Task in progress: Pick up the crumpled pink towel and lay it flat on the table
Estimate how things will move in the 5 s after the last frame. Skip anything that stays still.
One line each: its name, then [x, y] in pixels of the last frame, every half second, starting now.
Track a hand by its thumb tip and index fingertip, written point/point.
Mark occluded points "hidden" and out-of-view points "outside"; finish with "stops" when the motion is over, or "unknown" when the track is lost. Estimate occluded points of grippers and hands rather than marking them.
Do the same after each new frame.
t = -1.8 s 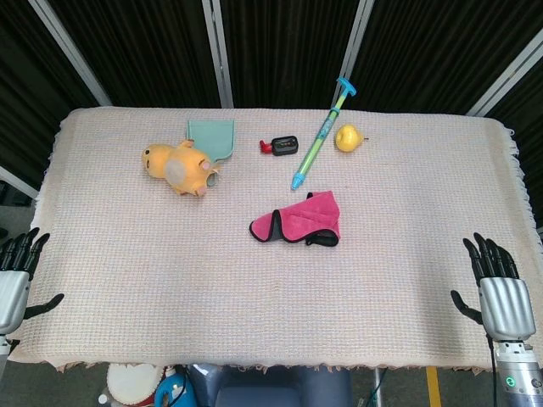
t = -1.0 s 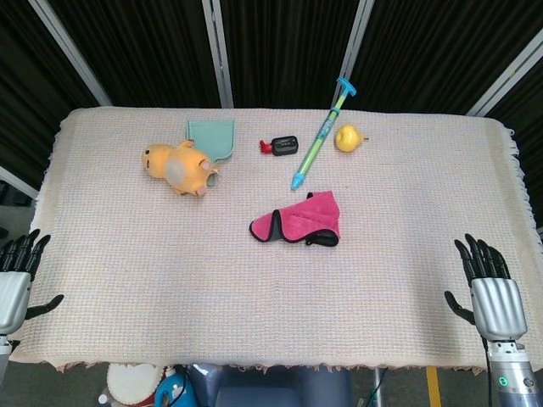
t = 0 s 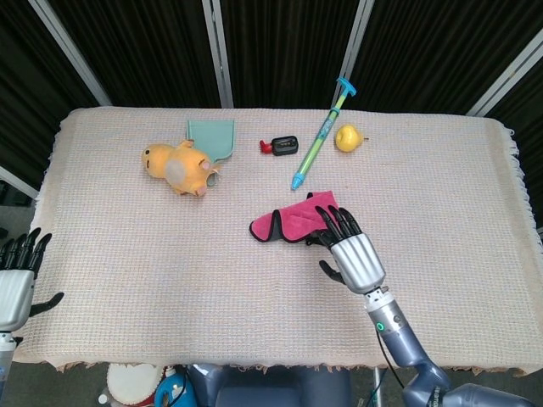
pink towel: [301, 220] [301, 220] [301, 220] [301, 220] [301, 220] [301, 219] [301, 219] [301, 219] [299, 220] [299, 205] [299, 198]
left robot hand: [63, 293]/[51, 234] [59, 293]/[47, 235] [62, 293]/[50, 235] [65, 293]/[54, 236] [67, 293]/[56, 236] [68, 294]/[57, 236] [69, 295]/[60, 236] [71, 295]/[62, 237] [80, 296]/[71, 238] [108, 285]/[97, 228] [145, 266]/[135, 213]
right robot hand: [322, 262]/[311, 235] [292, 257]/[284, 227] [289, 251]/[282, 217] [289, 242]/[282, 206] [291, 237]/[284, 202] [294, 231]/[291, 215] [294, 229]/[292, 220] [292, 228]/[290, 220] [297, 213]/[294, 206] [307, 177]/[304, 170] [306, 156]/[303, 149]

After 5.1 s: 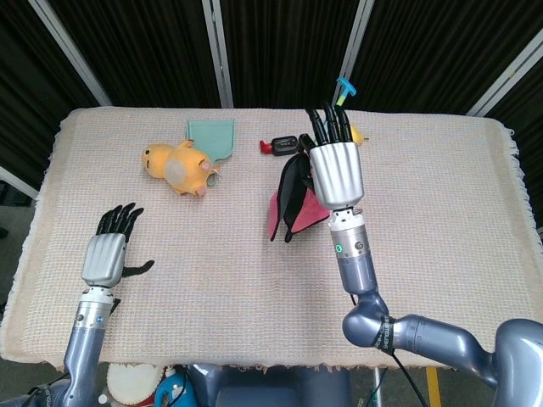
pink towel: [299, 198] [292, 198] [285, 200] [281, 201] [267, 201] [264, 202] [260, 203] [260, 202] [261, 200] [264, 201] [267, 202]
left robot hand: [153, 261]/[143, 209] [199, 243]/[185, 188] [233, 240]/[221, 183] [246, 246]/[236, 189] [251, 246]/[241, 190] [252, 248]/[242, 193] [253, 255]/[240, 201] [239, 242]/[231, 198] [229, 233]/[225, 214] [225, 231]/[223, 225] [222, 228]/[220, 221]
right robot hand: [305, 154]/[302, 147] [297, 159]/[294, 152] [288, 162]/[285, 155] [281, 164]/[278, 156] [260, 169]/[257, 161] [254, 172]/[250, 165] [250, 174]/[247, 165] [255, 171]/[253, 163] [261, 169]/[258, 161] [266, 168]/[263, 161] [272, 169]/[270, 162]

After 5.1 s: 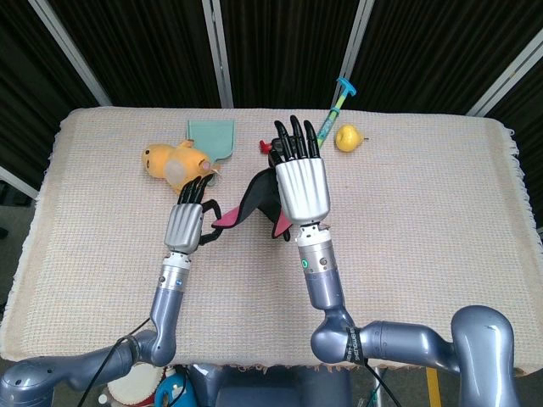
pink towel: [268, 202] [266, 203] [271, 196] [282, 180] [288, 174] [292, 197] [290, 216] [286, 225] [285, 235] [283, 247] [279, 254]
left robot hand: [221, 227]/[219, 220] [213, 213]/[212, 204] [216, 192]/[216, 182] [228, 170]/[228, 158] [234, 164]/[235, 151] [232, 196]/[231, 186] [230, 220]/[229, 213] [235, 242]/[232, 235] [236, 264]/[232, 257] [232, 284]/[228, 279] [234, 294]/[229, 289]
right robot hand: [274, 170]/[271, 162] [285, 171]/[283, 164] [310, 165]/[308, 158] [326, 148]/[325, 139] [333, 145]/[332, 137] [342, 180]/[342, 171] [348, 208]/[348, 200] [352, 225]/[352, 217] [360, 242]/[360, 236] [360, 256]/[360, 249] [352, 267]/[351, 260]

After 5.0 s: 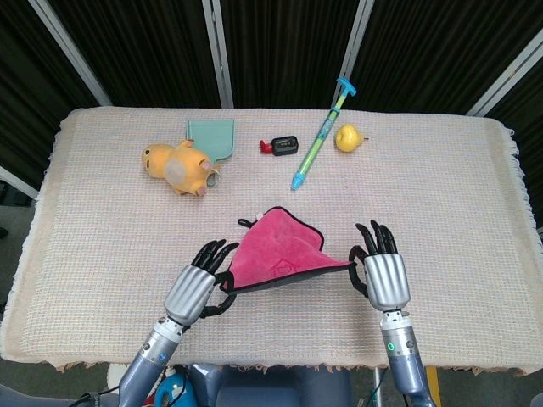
pink towel: [279, 254] [279, 262] [281, 268] [280, 271] [282, 276] [282, 281] [283, 284] [283, 287] [283, 288] [284, 298] [284, 298]
left robot hand: [234, 294]/[229, 289] [237, 305]/[233, 300] [237, 314]/[233, 309] [237, 319]/[233, 315] [239, 328]/[235, 324] [239, 336]/[235, 331] [238, 341]/[234, 336] [241, 347]/[238, 342] [240, 354]/[243, 339] [231, 371]/[255, 325] [226, 331]/[238, 298]
right robot hand: [352, 267]/[351, 260] [351, 276]/[350, 269] [350, 285]/[349, 278] [348, 289]/[347, 282] [350, 297]/[349, 290] [351, 303]/[350, 296] [353, 308]/[351, 301] [353, 312]/[352, 305] [354, 315]/[348, 297] [359, 325]/[350, 280] [372, 307]/[369, 260]

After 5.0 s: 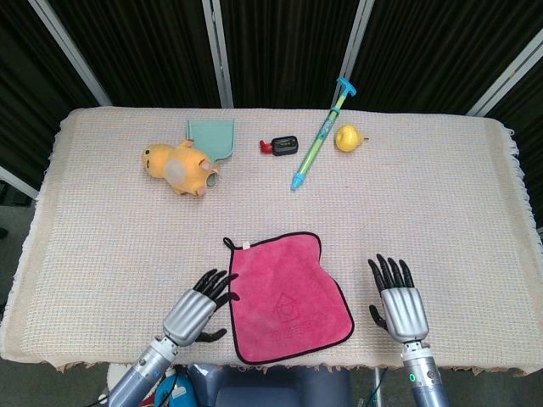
left robot hand: [226, 331]/[238, 298] [224, 276]/[232, 254] [227, 263]/[233, 245] [230, 255]/[236, 240] [233, 266]/[241, 248] [227, 263]/[236, 242] [224, 263]/[234, 242] [229, 262]/[239, 246] [238, 263]/[245, 249] [238, 265]/[245, 253] [236, 264]/[243, 252]
right robot hand: [372, 307]/[369, 260] [380, 294]/[382, 248] [381, 294]/[384, 247] [381, 293]/[384, 246] [382, 292]/[387, 245] [380, 293]/[385, 246] [379, 294]/[384, 247] [378, 296]/[384, 248] [378, 297]/[383, 250] stops

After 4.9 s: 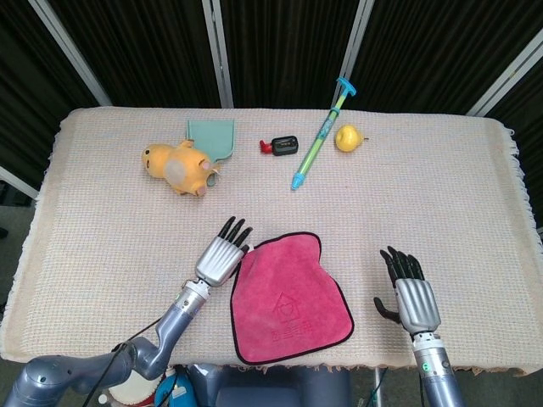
left robot hand: [238, 265]/[244, 254] [230, 259]/[236, 247] [223, 256]/[229, 245] [218, 258]/[224, 247] [212, 264]/[229, 236] [215, 256]/[235, 228] [216, 293]/[242, 273] [224, 332]/[253, 320] [232, 357]/[260, 347] [233, 369]/[257, 361] [227, 372]/[249, 366]

